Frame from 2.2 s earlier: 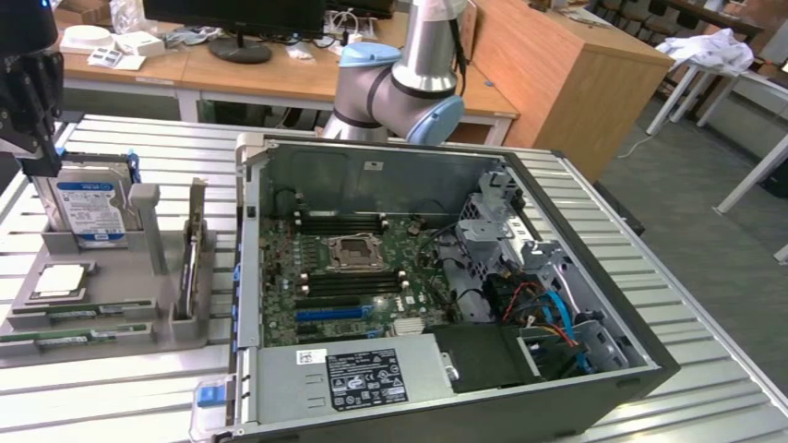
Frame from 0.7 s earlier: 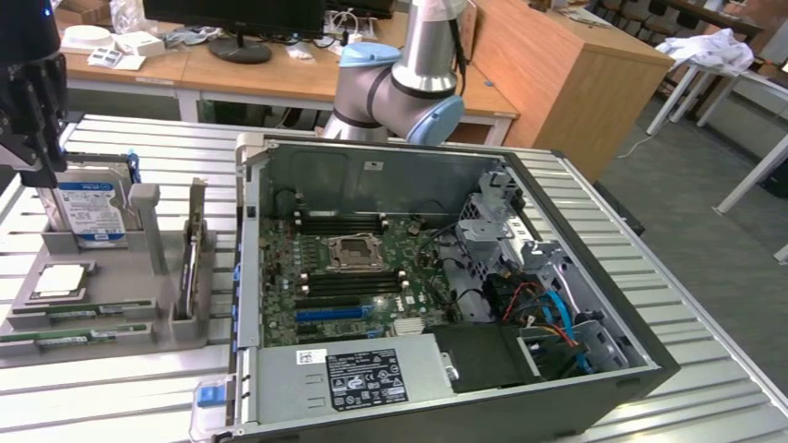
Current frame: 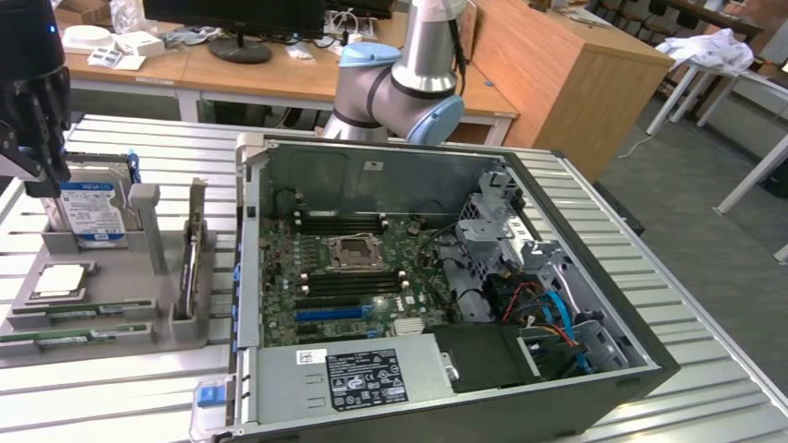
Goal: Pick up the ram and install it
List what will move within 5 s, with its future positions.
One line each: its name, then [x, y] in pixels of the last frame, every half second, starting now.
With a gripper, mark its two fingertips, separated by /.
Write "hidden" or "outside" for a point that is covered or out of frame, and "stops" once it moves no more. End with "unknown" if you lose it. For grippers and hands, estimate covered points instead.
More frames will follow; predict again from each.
gripper: [57, 179]/[49, 193] [59, 184]/[51, 197] [61, 188]/[53, 202] [62, 193]/[54, 206] [64, 197]/[56, 211] [66, 202]/[58, 216] [68, 208]/[60, 222] [70, 214]/[63, 228] [72, 219]/[65, 233] [74, 224]/[67, 238] [76, 229]/[69, 243]

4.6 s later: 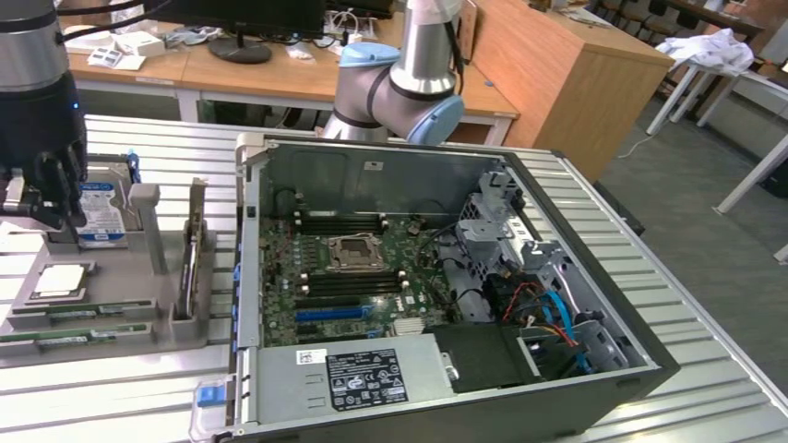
gripper: [74, 225]/[67, 239] [76, 230]/[69, 244] [77, 235]/[71, 249] [79, 239]/[73, 253] [81, 244]/[74, 258] [82, 248]/[76, 262] [84, 252]/[77, 266] [85, 254]/[78, 268] [84, 254]/[78, 268] [83, 256]/[77, 271] [81, 260]/[75, 274]

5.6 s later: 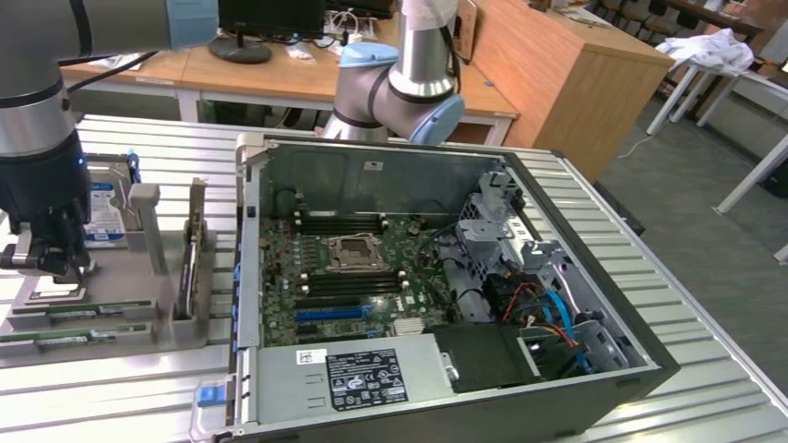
gripper: [78, 265]/[71, 280] [75, 269]/[68, 284] [72, 274]/[65, 289] [69, 278]/[62, 294] [64, 285]/[57, 301] [64, 286]/[57, 302] [64, 286]/[57, 303] [66, 290]/[59, 306] [67, 294]/[60, 310] stops

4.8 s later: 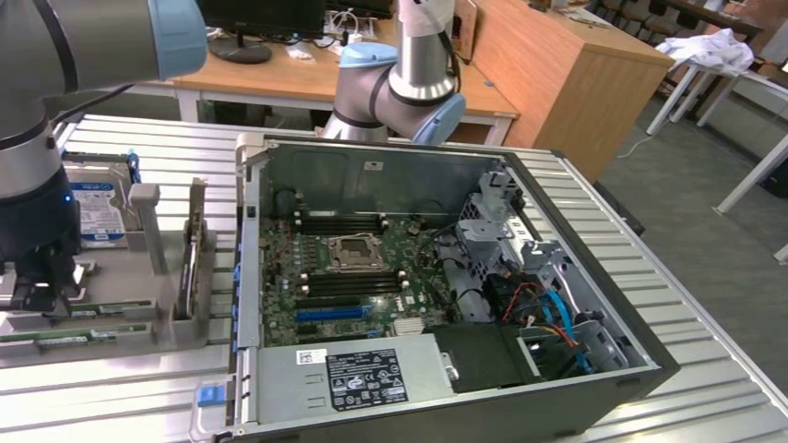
gripper: [68, 296]/[61, 312] [67, 299]/[59, 315] [67, 299]/[60, 316] [69, 303]/[62, 320] [70, 307]/[63, 323] [71, 310]/[64, 326] [72, 312]/[65, 328] [73, 314]/[66, 330] [74, 316]/[67, 332] stops

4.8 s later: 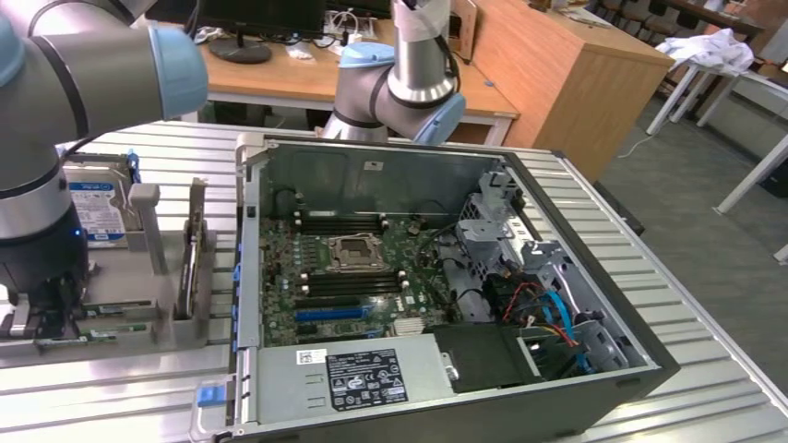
gripper: [75, 320]/[69, 336] [76, 322]/[69, 338] [76, 322]/[70, 338] [74, 322]/[70, 338] [75, 322]/[70, 338] [81, 322]/[76, 338] [87, 322]/[82, 338] [92, 322]/[88, 338] [97, 322]/[93, 338] stops

